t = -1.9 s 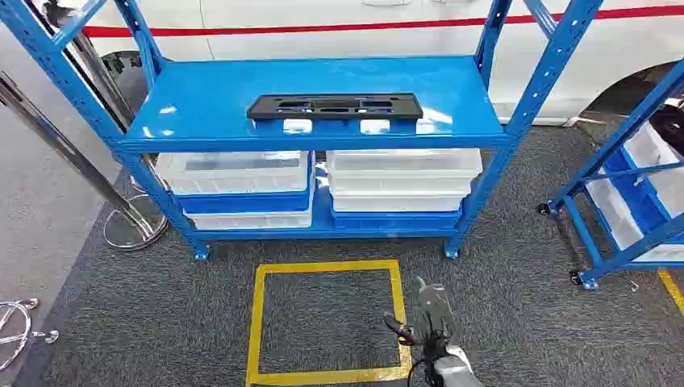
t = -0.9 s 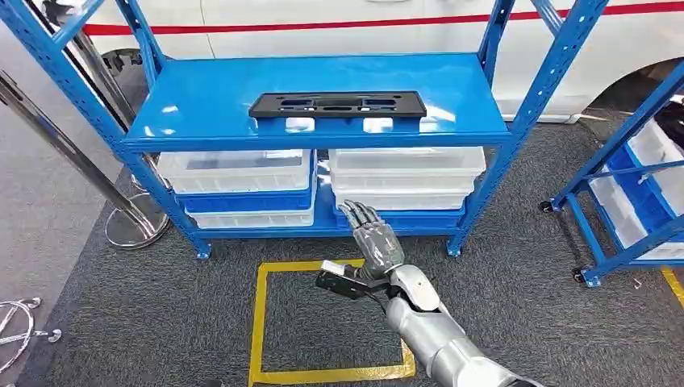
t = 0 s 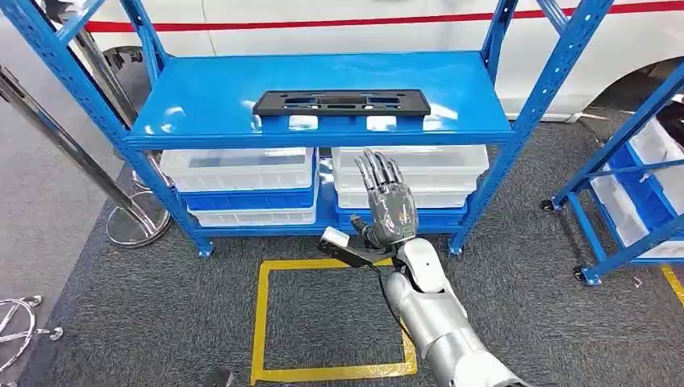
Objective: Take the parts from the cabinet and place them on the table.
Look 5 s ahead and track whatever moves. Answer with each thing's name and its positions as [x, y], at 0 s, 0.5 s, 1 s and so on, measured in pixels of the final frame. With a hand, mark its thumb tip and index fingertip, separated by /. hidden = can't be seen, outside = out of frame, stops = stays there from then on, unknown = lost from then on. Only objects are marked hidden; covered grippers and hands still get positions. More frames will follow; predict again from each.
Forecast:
black license plate holder: [342, 103] [354, 110] [347, 121] [354, 135] [353, 150] [352, 165] [352, 180] [363, 195] [354, 207] [356, 213] [348, 214]
right robot hand: [354, 218]/[356, 159] [358, 227]/[364, 170] [365, 234]/[375, 175] [374, 233]/[387, 175] [389, 232]/[408, 170] [391, 232]/[408, 168] [393, 233]/[408, 167] [382, 224]/[394, 164] [387, 221]/[394, 164] [392, 217]/[402, 161] [395, 220]/[406, 166]

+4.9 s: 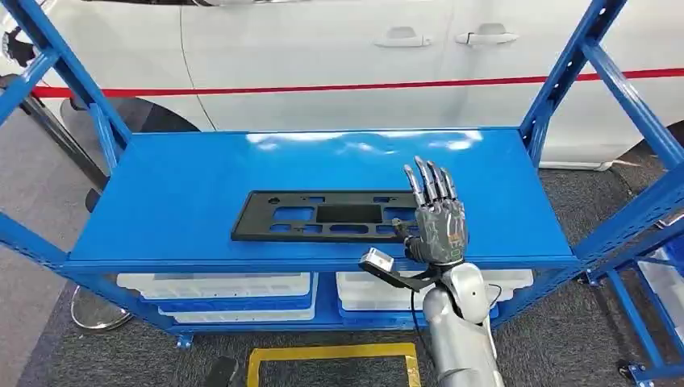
black license plate holder: [348, 216] [346, 201] [342, 197] [340, 193] [344, 193] [341, 194] [340, 200] [339, 203] [342, 203] stops
right robot hand: [395, 220]/[406, 166] [395, 221]/[406, 166] [379, 235]/[377, 180] [364, 247]/[349, 193] [365, 242]/[348, 190] [366, 237]/[349, 186] [368, 242]/[350, 189] [365, 248]/[346, 195] [365, 246]/[349, 193] [366, 242]/[354, 189] [367, 238]/[358, 184]

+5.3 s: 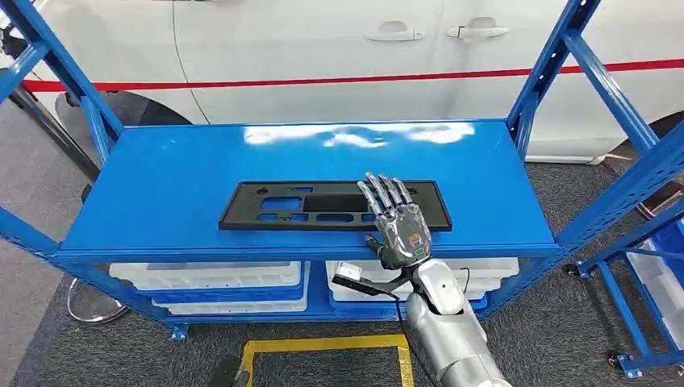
black license plate holder: [336, 204] [344, 205] [335, 205] [333, 212] [331, 218] [327, 234] [323, 239] [320, 243] [307, 226] [245, 196] [224, 234]
right robot hand: [368, 238]/[359, 183] [364, 236]/[354, 182] [367, 242]/[355, 185] [366, 245]/[352, 187] [366, 247]/[349, 190] [363, 242]/[346, 192] [364, 242]/[360, 214] [364, 242]/[360, 219] [365, 225]/[356, 199] [331, 189]/[318, 157] [312, 213]/[296, 183]

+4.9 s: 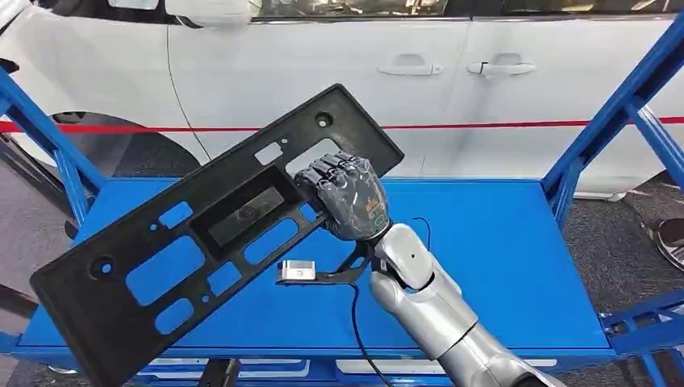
black license plate holder: [223, 231] [224, 247] [216, 248] [211, 249] [209, 250] [207, 250] [208, 251] [208, 251] [210, 256] [209, 262] [207, 268]
right robot hand: [312, 211]/[297, 180] [310, 224]/[294, 197] [305, 223]/[289, 196] [301, 223]/[285, 196] [299, 224]/[283, 197] [296, 224]/[280, 199] [297, 225]/[281, 200] [298, 226]/[281, 201] [299, 232]/[282, 207] [300, 237]/[283, 213] [299, 241]/[282, 216]

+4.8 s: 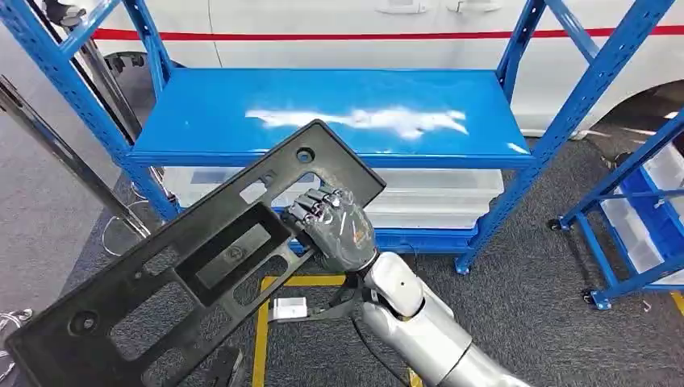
right robot hand: [299, 239]/[282, 215] [299, 244]/[282, 219] [301, 248]/[284, 223] [302, 250]/[286, 226] [302, 250]/[286, 226] [302, 250]/[286, 225] [301, 249]/[285, 224] [301, 247]/[285, 223] [302, 245]/[286, 221] [306, 243]/[290, 218] [313, 244]/[298, 219]

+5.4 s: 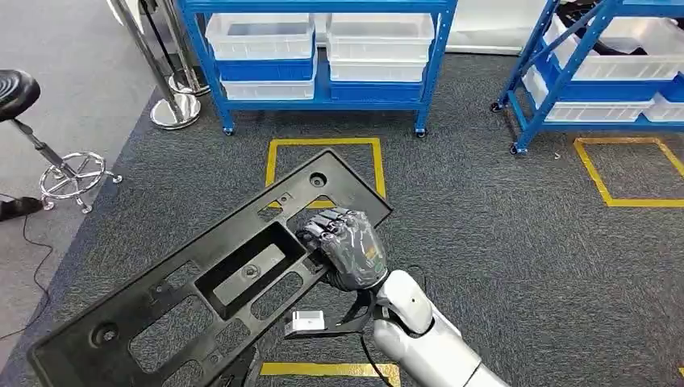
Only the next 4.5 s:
black license plate holder: [219, 283] [217, 289] [211, 283] [211, 275] [213, 257] [216, 239] [223, 236] [233, 240] [242, 242] [247, 242]
right robot hand: [317, 254]/[302, 230] [315, 257]/[299, 231] [312, 250]/[296, 224] [314, 242]/[299, 216] [315, 225]/[300, 199] [316, 208]/[300, 181] [320, 205]/[304, 179] [324, 210]/[308, 185] [330, 214]/[314, 190] [334, 215]/[319, 192]

